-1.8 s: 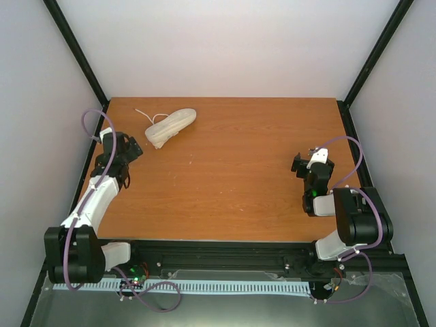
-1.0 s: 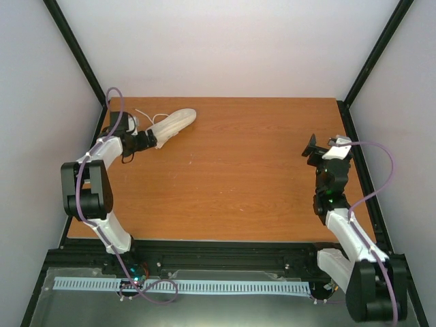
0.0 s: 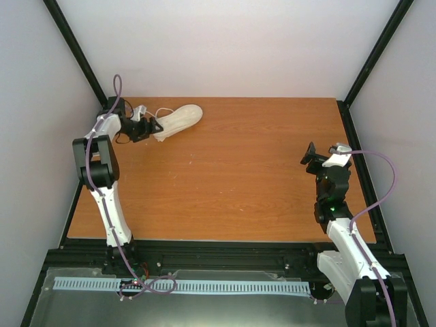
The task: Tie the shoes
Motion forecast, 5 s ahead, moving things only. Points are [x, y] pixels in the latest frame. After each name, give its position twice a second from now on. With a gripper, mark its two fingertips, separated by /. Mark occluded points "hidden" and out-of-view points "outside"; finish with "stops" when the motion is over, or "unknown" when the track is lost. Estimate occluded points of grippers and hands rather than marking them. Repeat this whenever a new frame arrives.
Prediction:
beige lace-up sneaker: [177, 122] [178, 121] [175, 122] [166, 127] [168, 136] [197, 150] [211, 159] [213, 161] [213, 161] [213, 161] [219, 173]
robot's left gripper: [149, 136]/[163, 130] [155, 132]/[165, 126] [154, 131]/[162, 124] [132, 123]/[136, 121] [161, 141]/[168, 141] [201, 161]/[207, 164] [209, 186]/[226, 200] [200, 156]/[226, 166] [143, 136]/[166, 129] [121, 143]/[147, 136] [120, 147]/[146, 141]
robot's right gripper: [312, 143]/[339, 151] [310, 144]/[336, 151] [311, 144]/[337, 151] [311, 144]/[338, 152] [311, 145]/[337, 153] [312, 145]/[337, 155] [311, 145]/[337, 155] [301, 136]/[326, 142] [234, 150]/[256, 144] [217, 166]/[233, 163] [227, 174]/[228, 174]

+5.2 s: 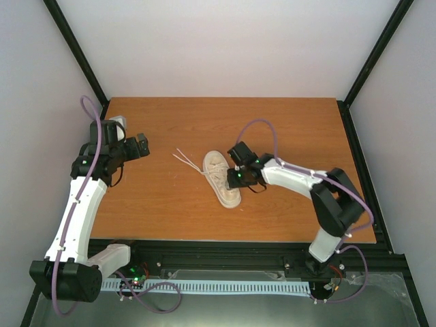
beige lace-up sneaker: [221, 179] [238, 197] stops
robot's right gripper: [233, 182]/[233, 182] [246, 201]/[264, 203] [223, 177]/[239, 173] [198, 184]/[207, 180] [196, 178]/[201, 175] [200, 178]/[200, 178] [242, 132]/[243, 131] [273, 166]/[292, 169] [247, 192]/[267, 195] [236, 207]/[254, 209] [235, 200]/[255, 198]

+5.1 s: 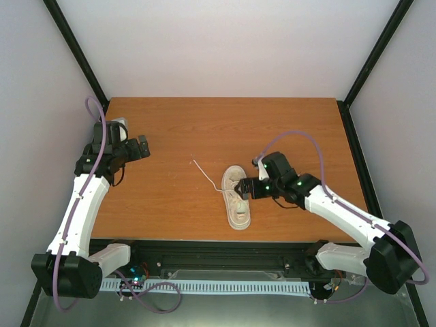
robot's left gripper: [120, 149]/[146, 143] [121, 148]/[147, 142] [118, 148]/[145, 141] [117, 148]/[144, 141] [137, 149]/[161, 142] [216, 164]/[232, 171] [236, 169]/[244, 174] [242, 174]/[242, 174] [240, 175]/[241, 175] [238, 177]/[238, 177] [237, 178]/[238, 178]
robot's right gripper: [235, 189]/[257, 186] [204, 167]/[222, 160] [200, 169]/[214, 163] [200, 168]/[200, 168] [208, 147]/[209, 147] [243, 145]/[243, 145] [248, 139]/[248, 139] [254, 142]/[255, 142] [259, 161]/[278, 165] [278, 179]/[298, 188] [276, 181]/[293, 187]

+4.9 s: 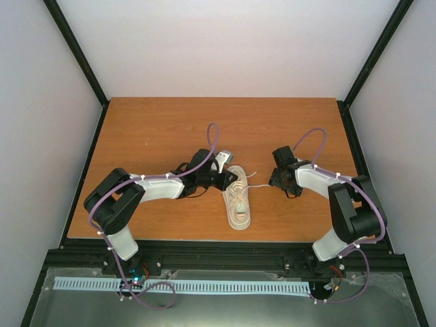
robot's left gripper: [237, 178]/[238, 178] [237, 178]/[238, 178] [240, 182]/[241, 182] [244, 181]/[247, 183] [246, 178]/[249, 180] [246, 177]/[249, 179] [246, 179]/[246, 180] [244, 180]/[244, 181] [242, 183]/[242, 183] [242, 184]/[242, 184] [241, 186]/[241, 187]
robot's right gripper: [276, 182]/[294, 189] [282, 180]/[283, 180] [283, 161]/[283, 161] [263, 139]/[263, 139] [253, 139]/[254, 139] [250, 138]/[250, 138] [246, 139]/[246, 139] [229, 145]/[240, 147] [243, 153]/[256, 152] [231, 176]/[237, 170] [230, 184]/[234, 178]

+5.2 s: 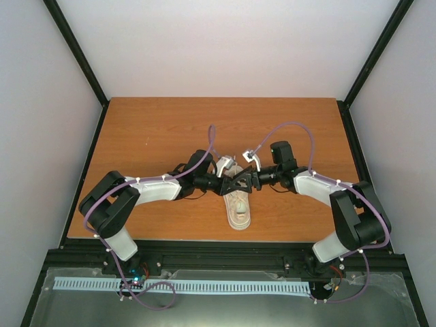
robot's left gripper: [240, 187]/[241, 187] [242, 184]/[242, 184] [242, 183]/[242, 183] [241, 180]/[241, 180] [233, 173]/[241, 177] [228, 177]/[235, 181] [238, 186]/[243, 190] [241, 187]/[245, 190] [243, 187]/[247, 190] stops
robot's right gripper: [229, 185]/[233, 179] [228, 188]/[232, 182] [230, 193]/[234, 188] [232, 190]/[235, 188] [236, 188]/[237, 188] [239, 186]/[240, 186] [241, 183]/[242, 184] stops

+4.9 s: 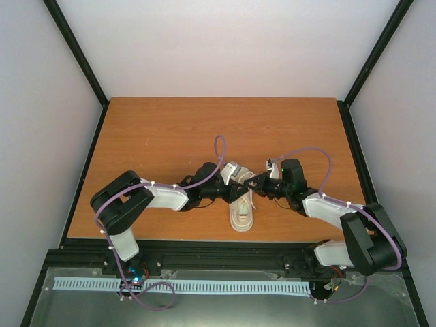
robot's left gripper: [246, 188]/[249, 190] [249, 189]/[250, 190] [247, 186]/[248, 186] [240, 185]/[241, 185] [236, 185]/[236, 186] [229, 185]/[229, 185] [222, 186]/[222, 186] [217, 186]/[217, 186] [216, 186]/[216, 186] [209, 182]/[209, 182] [207, 189]/[208, 189]
robot's right gripper: [244, 182]/[244, 183] [245, 182]/[245, 182] [245, 180]/[249, 184] [248, 181]/[259, 187] [250, 182]/[264, 186] [252, 190]/[263, 190] [254, 188]/[266, 189] [252, 184]/[262, 193] [253, 186]/[255, 188] [268, 175]/[268, 175] [299, 173]/[300, 173]

